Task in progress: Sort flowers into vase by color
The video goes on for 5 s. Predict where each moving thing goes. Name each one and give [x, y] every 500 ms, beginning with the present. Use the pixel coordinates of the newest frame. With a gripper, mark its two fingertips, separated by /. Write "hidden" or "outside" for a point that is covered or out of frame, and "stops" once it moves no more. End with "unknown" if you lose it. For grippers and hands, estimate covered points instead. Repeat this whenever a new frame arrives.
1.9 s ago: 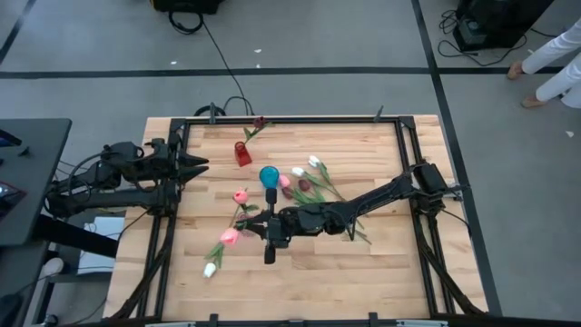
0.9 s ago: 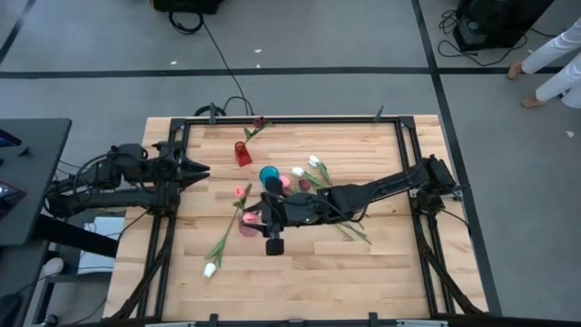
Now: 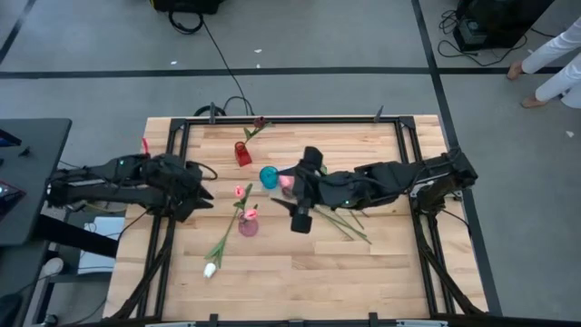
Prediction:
white tulip: [221, 244] [221, 244] [221, 244] [221, 244] [219, 240] [218, 235] [221, 235] [220, 234] [217, 230] [209, 212] [215, 188]
robot's left gripper: [213, 199]/[212, 207] [211, 212]/[212, 220] [218, 227]/[221, 235] [223, 235]/[226, 243] [222, 233]/[225, 241] [216, 234]/[217, 235] [220, 232]/[221, 234] [220, 226]/[224, 235] [220, 232]/[220, 233] [212, 212]/[213, 212] [218, 187]/[218, 187]
robot's right gripper: [273, 200]/[278, 175] [294, 201]/[300, 183] [304, 197]/[310, 182] [303, 193]/[309, 179] [303, 190]/[308, 176] [302, 192]/[306, 178] [301, 193]/[306, 178] [301, 192]/[305, 178] [301, 192]/[305, 178] [301, 192]/[305, 178] [288, 185]/[292, 170]

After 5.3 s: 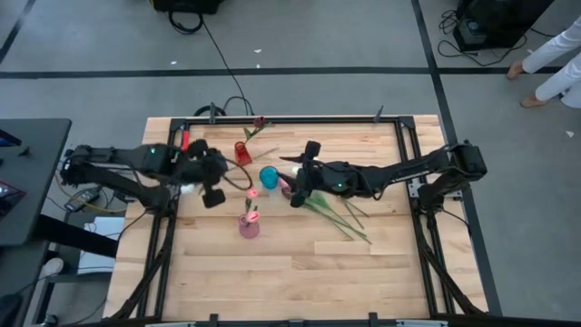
white tulip: [226, 171] [237, 166] [248, 162] [253, 157] [254, 158] [256, 162] [255, 161] [252, 159] [251, 154] [250, 154] [244, 152]
robot's left gripper: [223, 172]/[223, 172] [236, 156]/[236, 156] [248, 162]/[248, 162] [254, 160]/[254, 161] [232, 135]/[233, 141] [210, 142]/[211, 148] [234, 156]/[233, 162] [241, 161]/[241, 167] [258, 156]/[258, 162] [259, 155]/[258, 160] [255, 159]/[255, 159]
robot's right gripper: [276, 173]/[280, 158] [271, 165]/[271, 154] [264, 161]/[262, 157] [252, 153]/[251, 151] [257, 155]/[257, 154] [254, 164]/[254, 163] [246, 163]/[246, 163] [243, 162]/[243, 161] [243, 155]/[243, 154] stops

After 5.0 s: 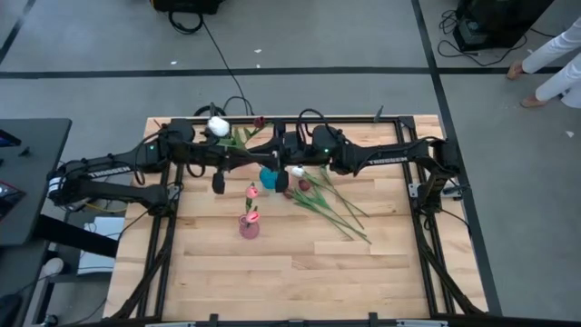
white tulip: [244, 152] [247, 148] [247, 149] [249, 147] [253, 149] [260, 155] [265, 157] [269, 160] [273, 167] [275, 174] [274, 174]
robot's left gripper: [255, 159]/[255, 159] [252, 159]/[252, 159] [253, 159]/[253, 159] [253, 157]/[253, 158] [225, 144]/[226, 157] [209, 144]/[210, 156] stops
robot's right gripper: [246, 155]/[246, 150] [246, 155]/[248, 147] [245, 151]/[246, 144] [244, 149]/[244, 148] [251, 160]/[251, 159] [259, 152]/[259, 151] [260, 154]/[260, 154] [261, 160]/[262, 155] [279, 171]/[281, 161] [310, 179]/[314, 170] [326, 192]/[328, 184]

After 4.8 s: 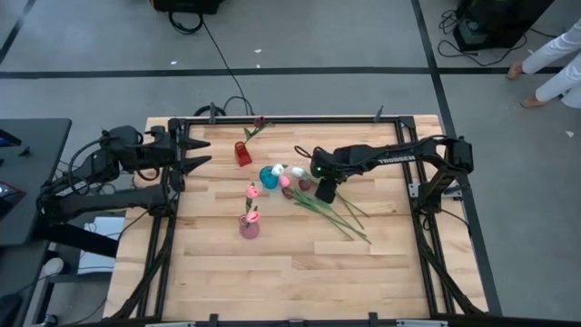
white tulip: [327, 189] [327, 189] [329, 190] [306, 163] [282, 146] [270, 143] [265, 149] [260, 159] [252, 167] stops
robot's right gripper: [323, 185]/[327, 178] [325, 191]/[327, 184] [328, 190]/[328, 190] [311, 161]/[311, 161] [279, 145]/[279, 145] [268, 140]/[268, 140] [264, 150]/[264, 150] [266, 165]/[267, 161] [317, 175]/[319, 171] [332, 189]/[337, 182] [334, 186]/[335, 184]

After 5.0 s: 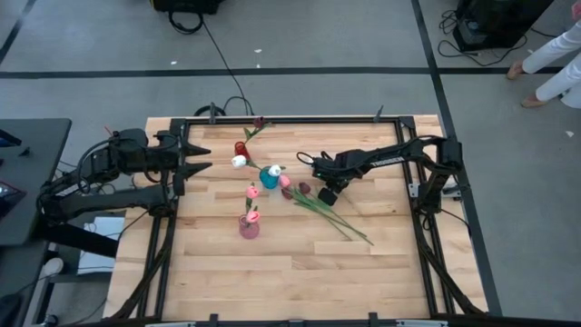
white tulip: [330, 183] [297, 159] [279, 147] [270, 143] [269, 154] [270, 168] stops
dark red tulip: [332, 213] [332, 213] [332, 213] [332, 213] [332, 213] [332, 213] [332, 213] [332, 213] [333, 211] [328, 200] [313, 176]
robot's left gripper: [211, 152]/[212, 163] [211, 153]/[212, 165] [211, 154]/[212, 165] [211, 154]/[212, 165] [211, 154]/[212, 165] [211, 153]/[212, 164] [210, 149]/[212, 161] [210, 146]/[212, 158] [210, 146]/[212, 158] [204, 141]/[206, 153] [204, 147]/[204, 159]
robot's right gripper: [334, 186]/[335, 184] [301, 164]/[302, 163] [271, 139]/[271, 138] [266, 143]/[266, 142] [267, 168]/[268, 164] [310, 190]/[312, 184] [325, 204]/[328, 198] [332, 213]/[335, 207] [333, 216]/[336, 210] [333, 206]/[333, 205] [316, 180]/[317, 180]

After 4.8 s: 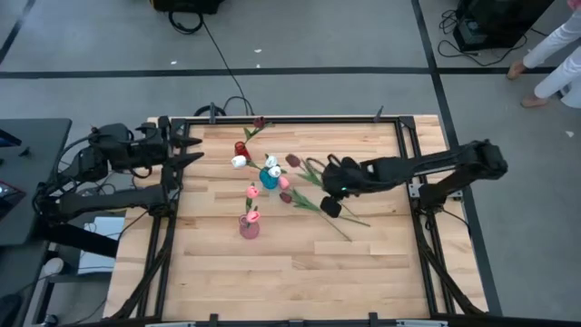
dark red tulip: [320, 184] [299, 162] [262, 136] [233, 123] [224, 119] [205, 107] [197, 99] [212, 98] [220, 103] [223, 110] [223, 117]
robot's left gripper: [202, 141]/[204, 153] [208, 148]/[207, 160] [227, 141]/[225, 155] [231, 135]/[229, 149] [237, 129]/[236, 142] [236, 130]/[236, 131] [216, 117]/[216, 118] [221, 113]/[221, 114] [235, 125]/[235, 126] stops
robot's right gripper: [324, 190]/[324, 190] [302, 174]/[302, 173] [259, 148]/[259, 147] [233, 134]/[233, 133] [229, 134]/[229, 133] [231, 134]/[231, 129] [271, 119]/[271, 111] [290, 139]/[291, 132] [306, 162]/[307, 156] [303, 176]/[304, 169] [299, 178]/[299, 171]

